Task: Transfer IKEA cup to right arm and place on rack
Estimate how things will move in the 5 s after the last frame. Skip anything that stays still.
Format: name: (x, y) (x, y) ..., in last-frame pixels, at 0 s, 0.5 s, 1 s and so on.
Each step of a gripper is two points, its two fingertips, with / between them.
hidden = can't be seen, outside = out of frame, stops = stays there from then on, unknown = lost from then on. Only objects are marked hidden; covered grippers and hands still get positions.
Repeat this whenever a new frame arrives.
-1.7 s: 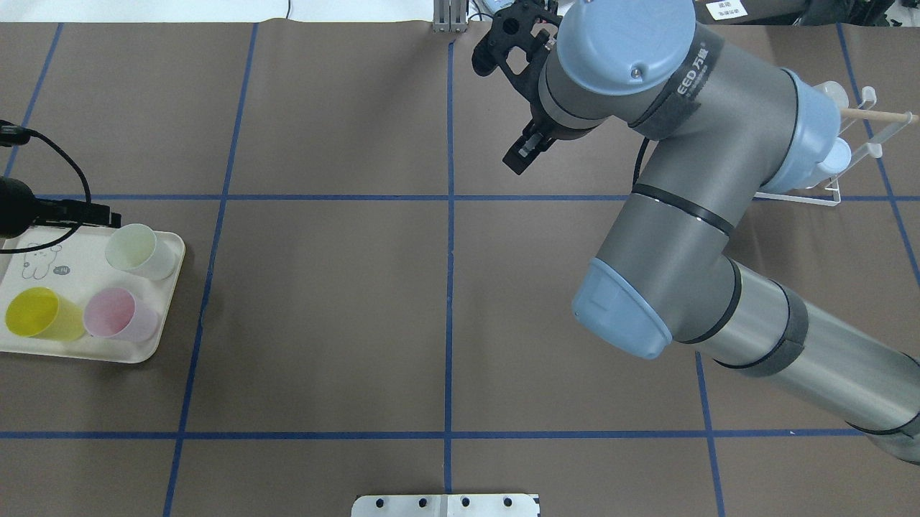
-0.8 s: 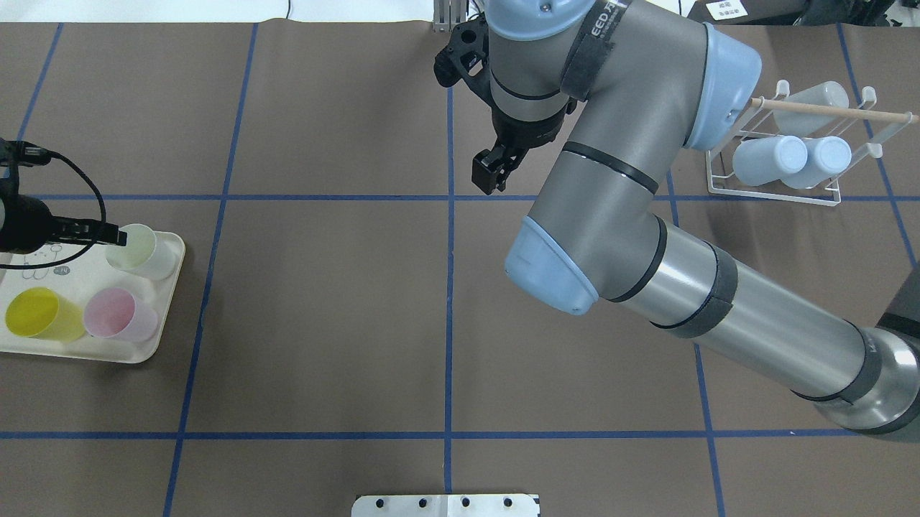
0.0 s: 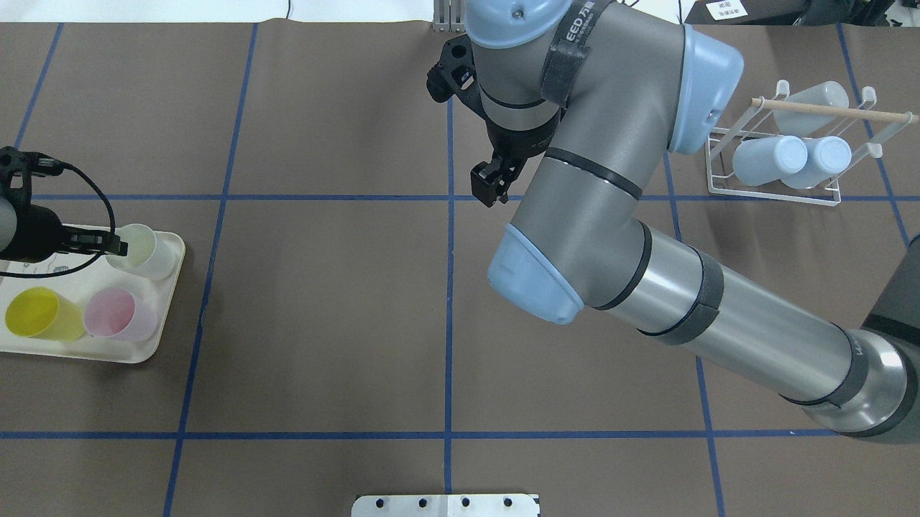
white cup: (141, 251) (141, 250) (141, 247) (141, 215) (167, 178) (209, 144) (254, 121) (293, 109) (310, 132) (319, 147) (323, 150)
robot's left gripper: (104, 247)/(125, 248) (112, 248)/(119, 249) (113, 243)/(115, 243) (108, 212)/(109, 212) (140, 173)/(142, 173) (190, 128)/(191, 127) (220, 109)/(222, 108) (253, 115)/(254, 113) (273, 140)/(274, 138) (282, 152)/(284, 151) (285, 155)/(287, 154)
robot's right gripper: (503, 199)/(546, 151) (502, 201)/(545, 153) (502, 197)/(543, 146) (475, 183)/(515, 132) (451, 181)/(487, 131) (431, 197)/(463, 144) (399, 212)/(427, 154) (375, 221)/(401, 159) (367, 220)/(392, 157) (361, 216)/(387, 152) (354, 221)/(380, 156)

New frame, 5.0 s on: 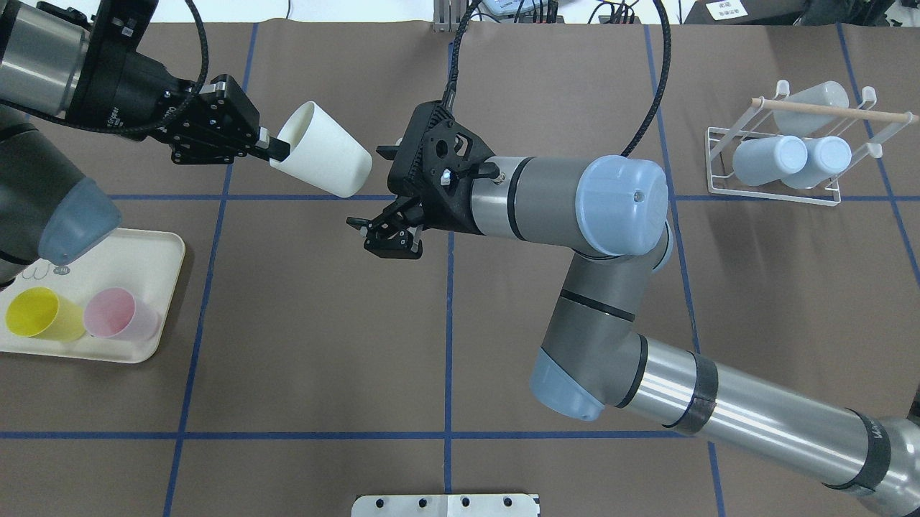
white cup: (323, 151) (326, 155) (329, 160) (329, 161) (329, 164) (329, 167) (327, 168) (325, 168) (330, 161) (342, 141) (379, 108)
robot's left gripper: (286, 155)/(287, 154) (290, 161)/(291, 160) (293, 165)/(294, 164) (294, 165)/(295, 164) (295, 165)/(296, 164) (295, 165)/(296, 164) (294, 165)/(296, 164) (292, 167)/(299, 162) (271, 175)/(301, 148) (252, 175)/(288, 140) (209, 160)/(243, 126)
robot's right gripper: (353, 221)/(379, 156) (344, 223)/(372, 157) (342, 222)/(370, 155) (340, 222)/(369, 156) (336, 222)/(363, 161) (334, 220)/(359, 164) (334, 215)/(355, 167) (333, 215)/(354, 167) (335, 214)/(355, 166) (350, 187)/(371, 140) (394, 147)/(417, 105)

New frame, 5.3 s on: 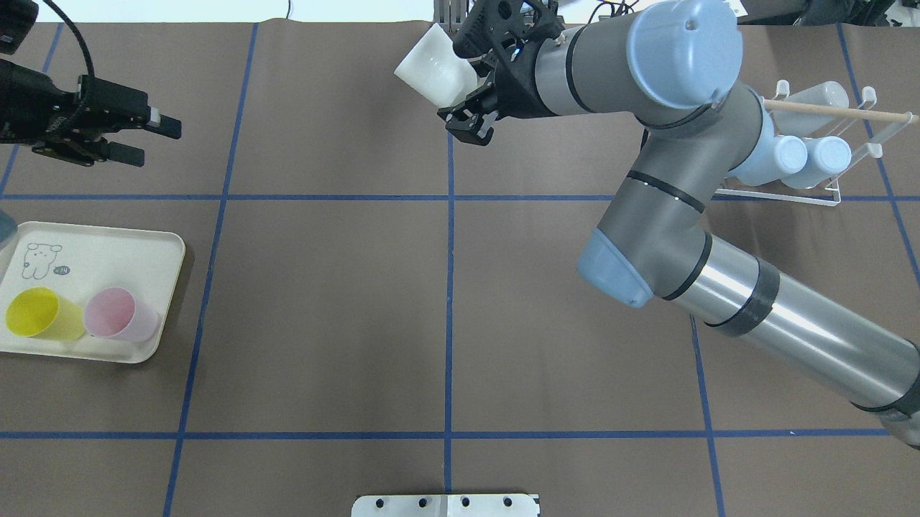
white cup: (437, 68) (509, 41) (639, 12) (700, 4) hidden hidden hidden hidden hidden hidden hidden
robot's left gripper: (149, 158)/(182, 132) (108, 160)/(141, 139) stops
robot's right gripper: (444, 116)/(467, 75) (535, 78)/(555, 36) (666, 35)/outside (787, 16)/outside (865, 3)/outside (860, 25)/outside (844, 44)/(814, 13) (834, 57)/(806, 26) (837, 62)/(809, 31) (846, 71)/(817, 41) (836, 80)/(808, 51)

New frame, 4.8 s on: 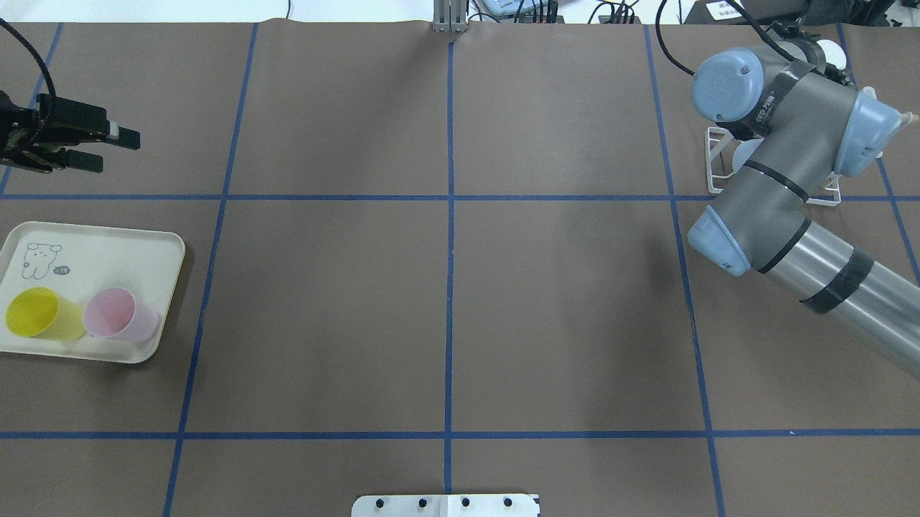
robot's left gripper: (103, 163)/(138, 143) (103, 164)/(138, 143) (103, 164)/(137, 143) (104, 164)/(138, 143) (104, 163)/(138, 143) (92, 164)/(127, 150) (33, 199)/(74, 200) outside/(19, 255) outside/(0, 299) outside/(26, 311) (6, 307)/(28, 309)
robot's right gripper: (839, 76)/(811, 46) (830, 89)/(802, 60) (824, 99)/(788, 61) (819, 81)/(781, 39) (787, 57)/(759, 3) (719, 98)/(723, 34) (626, 129)/(659, 75) (539, 148)/(587, 112) (507, 187)/(556, 153) stops

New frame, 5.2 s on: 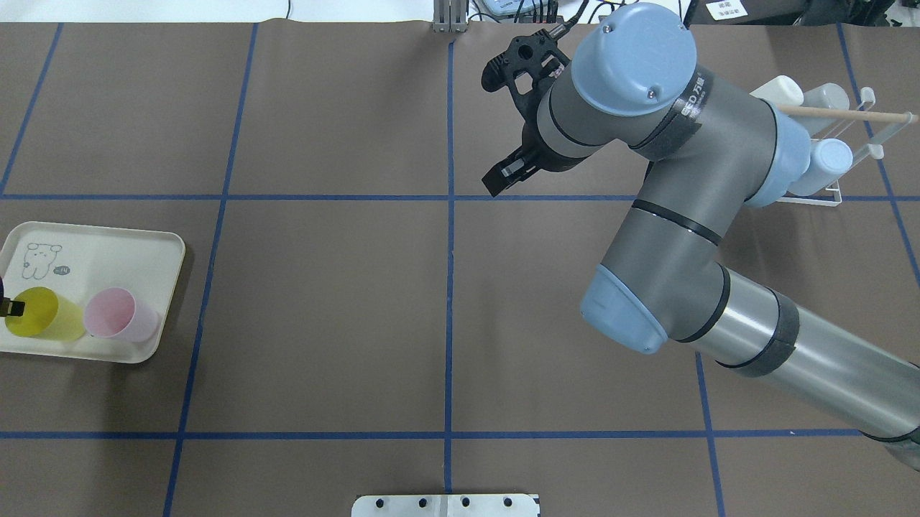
yellow cup: (45, 314) (43, 309) (36, 293) (62, 209) (107, 136) (161, 99) (230, 99) (280, 113) (312, 132) (339, 146) (346, 149)
robot's left gripper: (15, 307)/(23, 308) (17, 304)/(19, 304) outside (18, 210)/(19, 210) (64, 141)/(65, 140) (120, 110)/(121, 108) (185, 115)/(186, 113) (251, 133)/(252, 130) (279, 153)/(281, 151) (297, 160)/(299, 159) (304, 163)/(305, 161)
robot's right gripper: (501, 185)/(551, 151) (501, 185)/(551, 151) (501, 182)/(550, 146) (488, 170)/(533, 131) (467, 174)/(512, 132) (423, 197)/(465, 149) (397, 215)/(435, 159) (377, 220)/(411, 156) (369, 216)/(402, 148) (363, 215)/(395, 145) (359, 219)/(390, 147)

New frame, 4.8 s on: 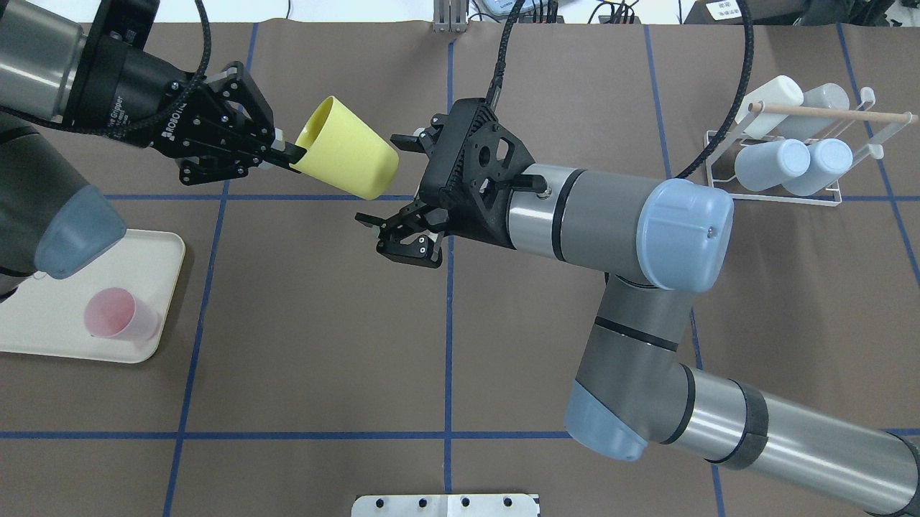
yellow cup: (345, 148) (346, 149) (348, 149) (349, 150) (350, 149) (352, 146) (359, 139) (409, 100) (539, 63) (691, 57) (833, 76)
robot's left gripper: (303, 162)/(304, 160) (304, 162)/(305, 160) (305, 162)/(307, 160) (307, 161)/(308, 159) (308, 160)/(309, 158) (311, 159)/(314, 155) (282, 172)/(314, 127) (227, 155)/(263, 104) (162, 159)/(197, 130) (112, 169)/(151, 155) (92, 170)/(133, 159)
robot's right gripper: (361, 217)/(392, 146) (359, 218)/(387, 147) (357, 216)/(386, 145) (354, 210)/(380, 146) (348, 200)/(372, 143) (350, 194)/(373, 140) (355, 187)/(378, 134) (410, 144)/(434, 96) (535, 108)/(556, 61) (702, 93)/(718, 42) (860, 102)/(869, 51)

